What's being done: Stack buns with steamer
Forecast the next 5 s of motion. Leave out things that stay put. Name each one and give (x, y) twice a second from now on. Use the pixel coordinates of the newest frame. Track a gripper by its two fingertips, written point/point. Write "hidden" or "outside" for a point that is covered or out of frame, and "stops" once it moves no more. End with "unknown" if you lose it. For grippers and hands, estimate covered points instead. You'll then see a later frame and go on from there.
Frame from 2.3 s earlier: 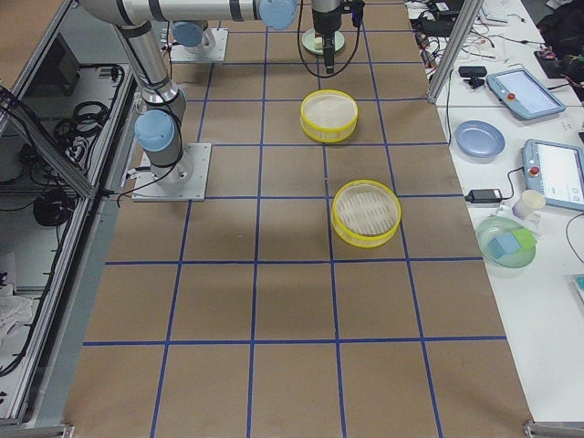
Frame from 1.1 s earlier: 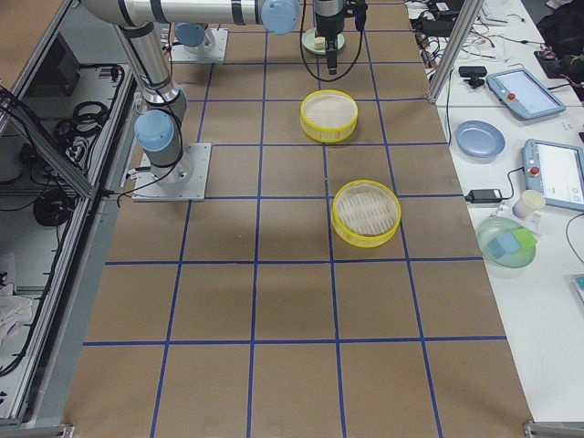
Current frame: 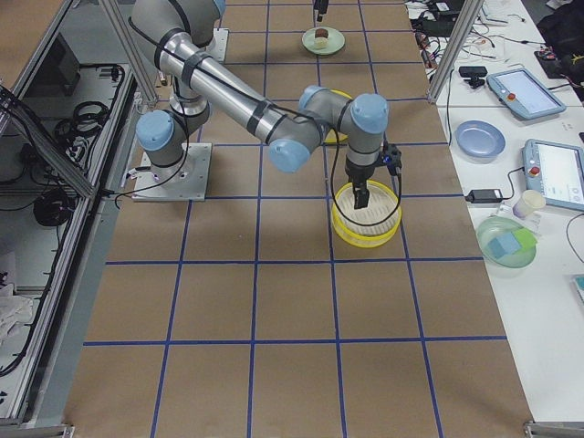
yellow steamer with slatted base: (366, 214) (365, 214) (365, 214) (364, 214) (362, 216) (364, 207) (366, 194) (368, 184) (369, 179) (369, 176) (366, 152)
white bun: (321, 43) (321, 43) (322, 43) (322, 44) (331, 42) (333, 54) (332, 70) (332, 86) (331, 98) (328, 99) hidden
robot's left gripper: (315, 12)/(319, 23) (314, 27)/(320, 37) (315, 37)/(321, 47) (317, 45)/(320, 50) (327, 39)/(328, 41) (330, 50)/(331, 51) (327, 73)/(328, 74) (330, 90)/(331, 91) (327, 94)/(334, 97) (324, 92)/(334, 96) (332, 67)/(340, 71)
robot's right gripper: (352, 182)/(357, 207) (362, 222)/(369, 247) (368, 228)/(375, 253) (367, 234)/(372, 253) (369, 242)/(370, 245) (373, 239)/(373, 242) (375, 221)/(375, 224) (375, 206)/(375, 209) (374, 202)/(375, 204) (374, 201)/(374, 203) (370, 176)/(371, 178)

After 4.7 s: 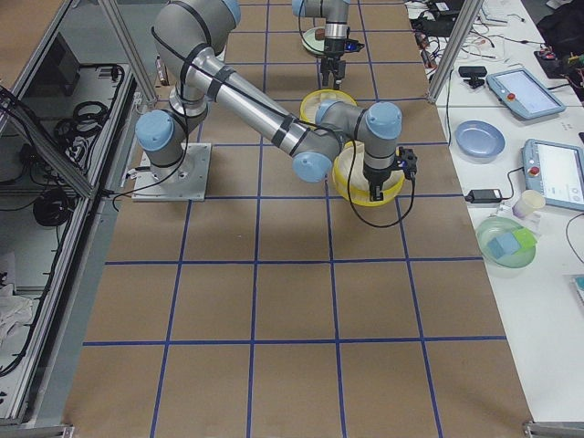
yellow steamer with slatted base: (369, 173) (362, 143) (350, 114) (343, 104) (339, 102) (334, 100) stops
brown bun: (321, 34) (321, 34) hidden hidden hidden hidden hidden hidden hidden hidden (341, 51)
robot's left gripper: (325, 87)/(335, 91) (334, 54)/(340, 59) (333, 26)/(335, 36) (322, 22)/(327, 32) (319, 25)/(324, 35) (319, 29)/(323, 40) (318, 33)/(321, 42) (320, 37)/(321, 41) (327, 35)/(328, 36) (335, 39)/(336, 40) (341, 53)/(342, 53)
robot's right gripper: (373, 198)/(374, 200) (366, 161)/(366, 163) (346, 127)/(346, 128) (333, 120)/(333, 122) (330, 116)/(330, 118) (330, 117)/(329, 119) (327, 119)/(327, 121) (327, 120)/(326, 122) (329, 110)/(325, 124) (340, 91)/(337, 109) (334, 60)/(332, 79)

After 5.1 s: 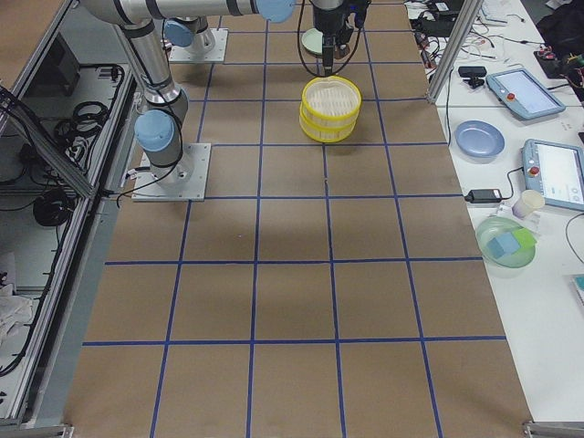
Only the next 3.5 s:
brown bun: (341, 51) (337, 75) (332, 99) (332, 106) stops
robot's left gripper: (340, 57)/(342, 57) (327, 73)/(331, 74) (320, 72)/(334, 74) (326, 64)/(338, 65) (336, 34)/(340, 41) (333, 3)/(334, 12) outside outside

